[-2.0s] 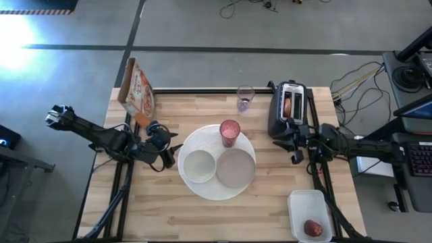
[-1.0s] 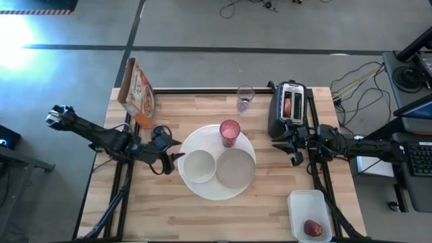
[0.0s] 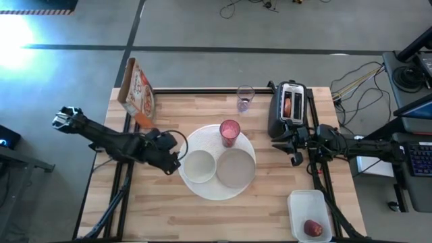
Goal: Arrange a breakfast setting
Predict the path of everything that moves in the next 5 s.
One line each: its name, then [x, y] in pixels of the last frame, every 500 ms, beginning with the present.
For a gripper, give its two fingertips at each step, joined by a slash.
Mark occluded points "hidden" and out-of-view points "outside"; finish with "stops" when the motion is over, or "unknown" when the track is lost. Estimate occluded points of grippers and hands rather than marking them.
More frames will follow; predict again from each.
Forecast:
robot's left gripper: [174, 143]/[179, 151] [152, 133]/[167, 142] [140, 128]/[158, 133] [133, 122]/[152, 124] [132, 114]/[150, 113] [138, 110]/[155, 110] [138, 108]/[156, 109] [139, 108]/[154, 109] [137, 108]/[151, 108] [140, 108]/[147, 108] [143, 105]/[146, 105]

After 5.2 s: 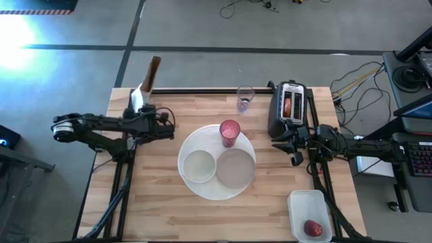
orange cereal box: [145, 92] [150, 85] [163, 120] [165, 149] [161, 168] [160, 176] [162, 180] [165, 173] [163, 178] stops
robot's left gripper: [146, 103]/[146, 103] [149, 94]/[149, 94] [156, 124]/[156, 124] [156, 151]/[156, 151] [155, 171]/[155, 171] [157, 170]/[157, 170] [160, 169]/[160, 169] [165, 159]/[165, 159] [164, 160]/[164, 160] stops

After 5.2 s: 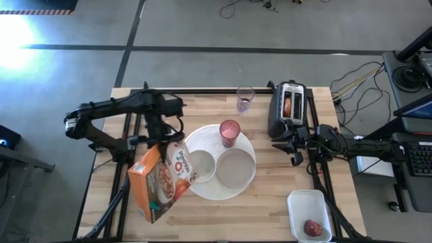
orange cereal box: [162, 180] [163, 178] [163, 178] [163, 178] [165, 176] [167, 172] stops
robot's left gripper: [163, 162]/[163, 162] [165, 161]/[165, 161] [165, 161]/[165, 161] [166, 160]/[166, 160] [166, 159]/[166, 159] [168, 155]/[168, 155] stops

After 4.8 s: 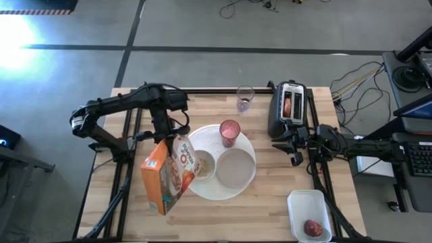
orange cereal box: [169, 173] [170, 173] [171, 175] [171, 176] [170, 179] [170, 179] [171, 177] [169, 176] [165, 177] [157, 176] [159, 168]
robot's left gripper: [170, 156]/[170, 156] [170, 155]/[170, 155] [170, 156]/[170, 156] [171, 157]/[171, 157] [170, 159]/[170, 159] [171, 159]/[171, 159] [171, 158]/[171, 158] [171, 157]/[171, 157] [165, 161]/[165, 161] [156, 169]/[156, 169] [156, 169]/[156, 169]

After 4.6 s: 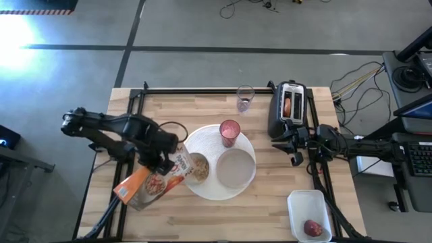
orange cereal box: [156, 175] [160, 167] [166, 143] [170, 123] [158, 111] [146, 102] [142, 98] stops
robot's left gripper: [154, 171]/[154, 171] [158, 166]/[158, 166] [165, 145]/[165, 145] [164, 124]/[164, 124] [156, 117]/[156, 117] [145, 112]/[145, 112] [142, 111]/[142, 111] [138, 111]/[138, 111] [139, 110]/[139, 110] [140, 111]/[140, 111] [139, 114]/[142, 114]

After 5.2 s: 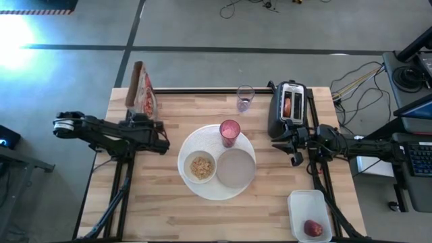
robot's left gripper: [140, 116]/[146, 116] [146, 128]/[152, 129] [157, 148]/[163, 150] [179, 152]/[183, 157] [192, 153]/[196, 160] [191, 153]/[195, 159] stops
robot's right gripper: [272, 145]/[271, 142] [272, 145]/[271, 142] [272, 145]/[271, 142] [272, 145]/[271, 142] [272, 145]/[271, 142] [272, 145]/[271, 142] [271, 145]/[271, 141] [274, 140]/[273, 137] [279, 127]/[278, 124] [287, 114]/[289, 114] [283, 118]/[285, 117]

